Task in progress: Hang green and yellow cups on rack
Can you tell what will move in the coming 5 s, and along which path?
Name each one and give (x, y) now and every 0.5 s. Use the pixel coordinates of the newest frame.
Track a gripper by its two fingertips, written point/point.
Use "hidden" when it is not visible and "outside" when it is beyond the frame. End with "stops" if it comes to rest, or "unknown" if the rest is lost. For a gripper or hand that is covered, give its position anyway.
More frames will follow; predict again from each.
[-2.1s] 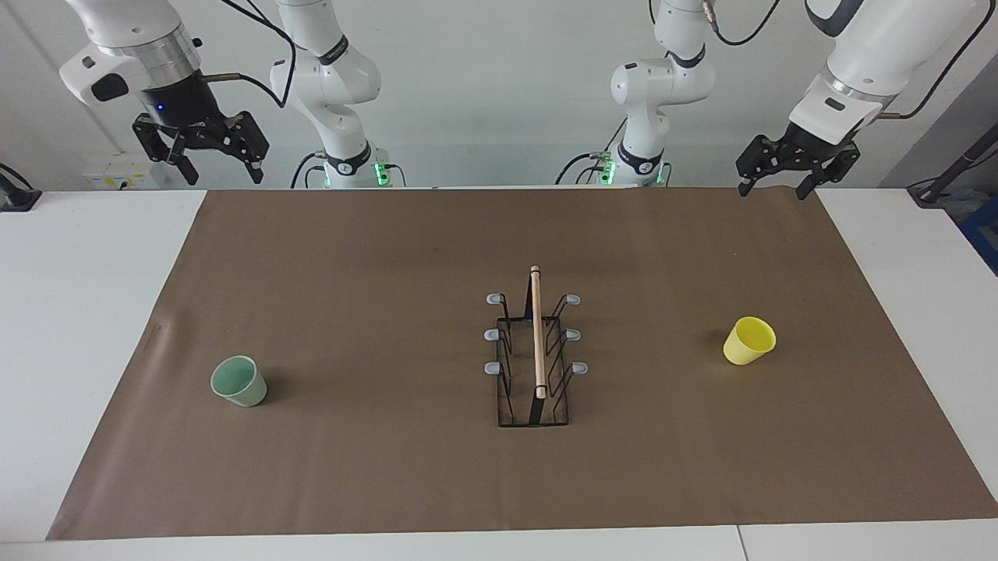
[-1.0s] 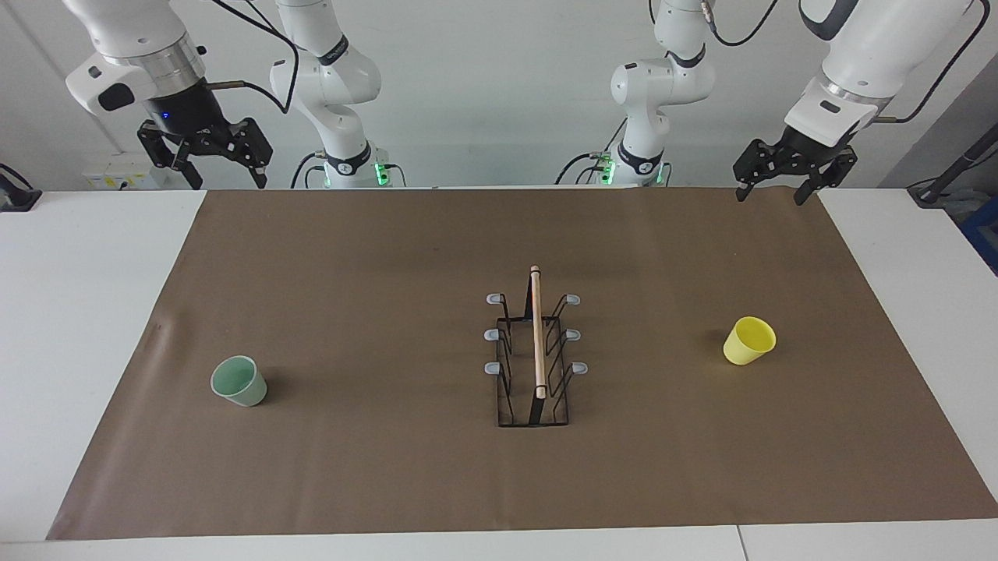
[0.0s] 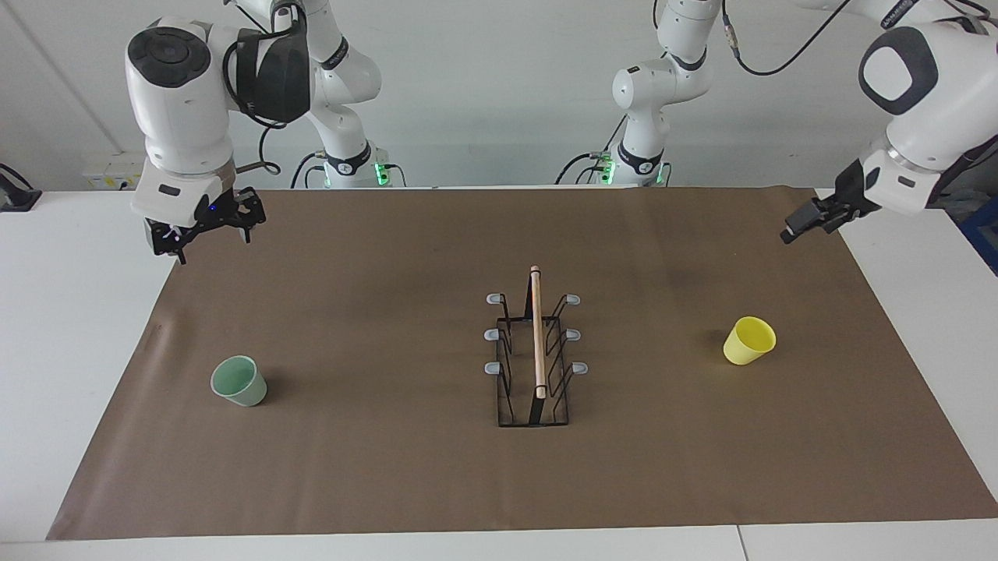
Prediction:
robot's left gripper: (786, 237)/(825, 228) (813, 292)/(812, 264) (828, 305)/(793, 275) (783, 313)/(744, 289) (777, 324)/(736, 303) (780, 332)/(738, 311) (776, 338)/(734, 316) (784, 333)/(741, 313) (777, 338)/(735, 317) (769, 349)/(726, 329) (765, 353)/(722, 333)
robot's right gripper: (183, 258)/(242, 240) (182, 282)/(221, 247) (251, 327)/(275, 289) (302, 358)/(311, 319) (316, 372)/(316, 334) (302, 379)/(297, 342) (289, 381)/(282, 344) (264, 384)/(260, 348) (257, 388)/(252, 352) (260, 392)/(254, 356) (250, 399)/(242, 366)

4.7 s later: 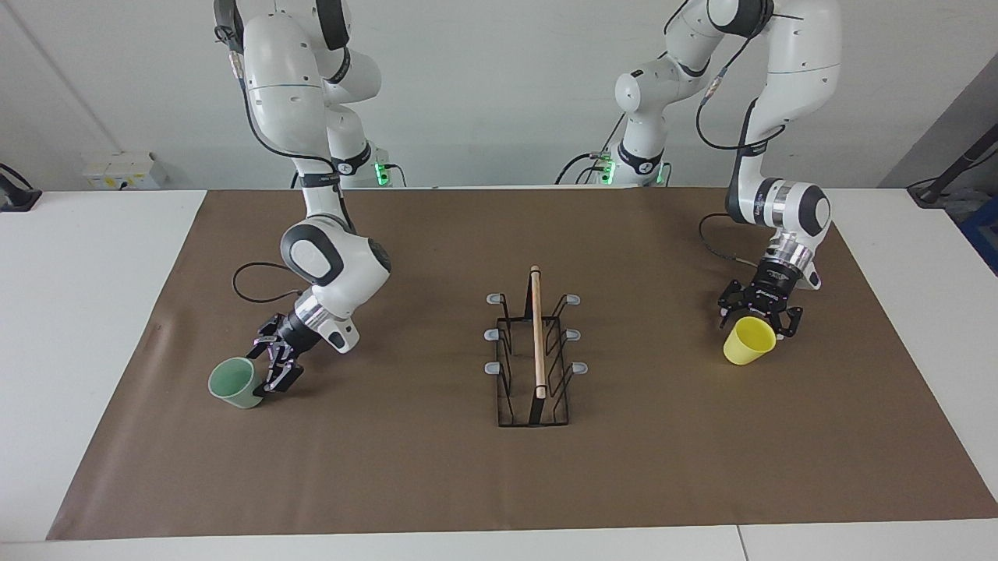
green cup: (235, 382) (232, 383) (232, 385) (229, 383) (223, 381) (218, 381) (237, 370) (281, 346) (329, 329) (373, 321) (390, 319)
yellow cup: (748, 340) (747, 340) (742, 344) (765, 349) (777, 343) (777, 333) (736, 312) (684, 292) (656, 287) (626, 288) (604, 287)
robot's left gripper: (770, 349)/(727, 330) (763, 355)/(720, 335) (758, 362)/(725, 348) (783, 368)/(750, 353) (797, 364)/(776, 347) (801, 354)/(796, 335) (750, 329)/(754, 305) (687, 310)/(692, 284) (652, 300)/(660, 275) (630, 309)/(639, 283) (602, 300)/(614, 275)
robot's right gripper: (256, 395)/(249, 361) (248, 400)/(240, 367) (249, 402)/(239, 370) (240, 403)/(230, 371) (229, 402)/(221, 379) (232, 404)/(224, 381) (232, 399)/(230, 377) (290, 362)/(298, 337) (337, 344)/(353, 319) (372, 338)/(395, 311) (383, 340)/(412, 312)

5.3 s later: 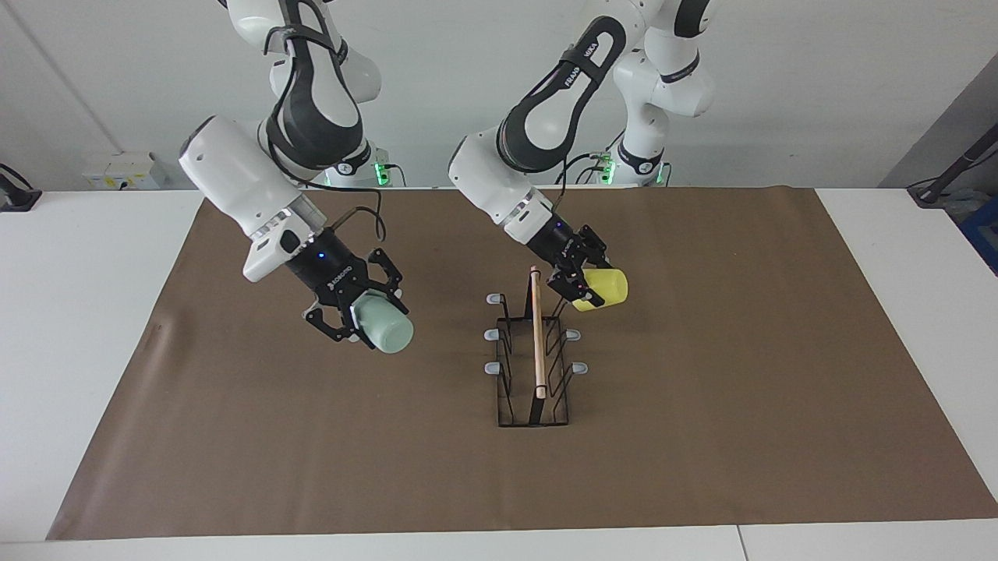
green cup: (384, 323) (399, 316) (414, 309) (432, 307) (462, 301) (487, 296) (487, 299) (495, 298) (492, 298) (495, 304) (494, 309)
yellow cup: (600, 288) (590, 288) (580, 287) (569, 312) stops
robot's left gripper: (603, 304)/(614, 279) (594, 306)/(606, 281) (580, 302)/(595, 276) (576, 301)/(594, 270) (643, 289)/(657, 255) (724, 283)/(742, 249) (775, 282)/(805, 259) (764, 254)/(815, 248) (738, 207)/(791, 207) (737, 197)/(791, 198) (735, 196)/(788, 196)
robot's right gripper: (375, 344)/(405, 314) (382, 335)/(410, 302) (421, 330)/(450, 299) (419, 331)/(448, 300) (453, 327)/(480, 298) (480, 318)/(507, 292) (492, 316)/(518, 291) (488, 318)/(515, 294) (489, 318)/(514, 294) (486, 319)/(513, 293) (472, 321)/(508, 291)

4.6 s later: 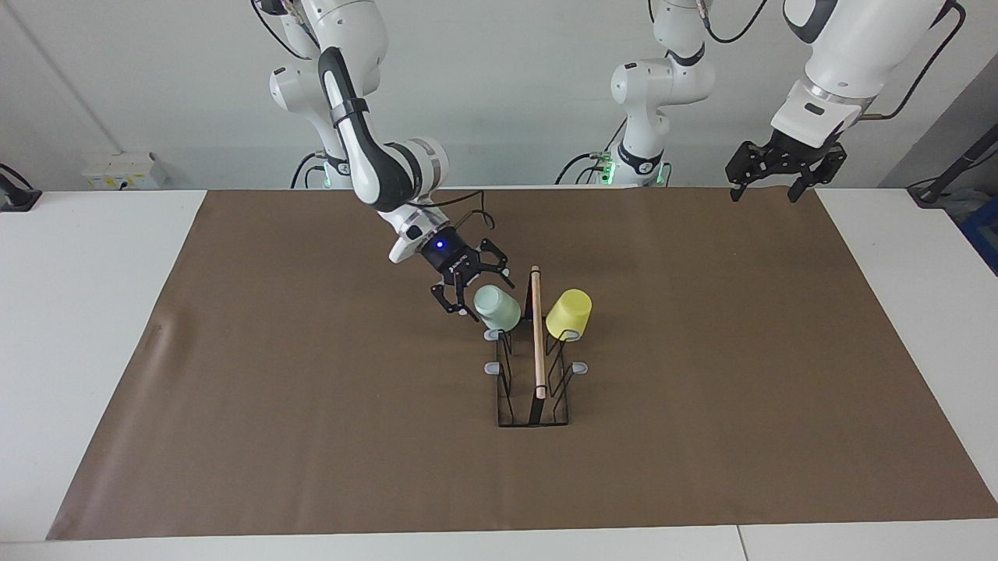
robot's right gripper: (481, 320)/(513, 289) (465, 319)/(503, 290) (418, 317)/(463, 292) (374, 339)/(415, 317) (339, 339)/(362, 304) (297, 286)/(328, 243) (299, 229)/(343, 195) (310, 184)/(362, 165) (270, 197)/(325, 183) (244, 207)/(301, 199) (243, 210)/(300, 202)

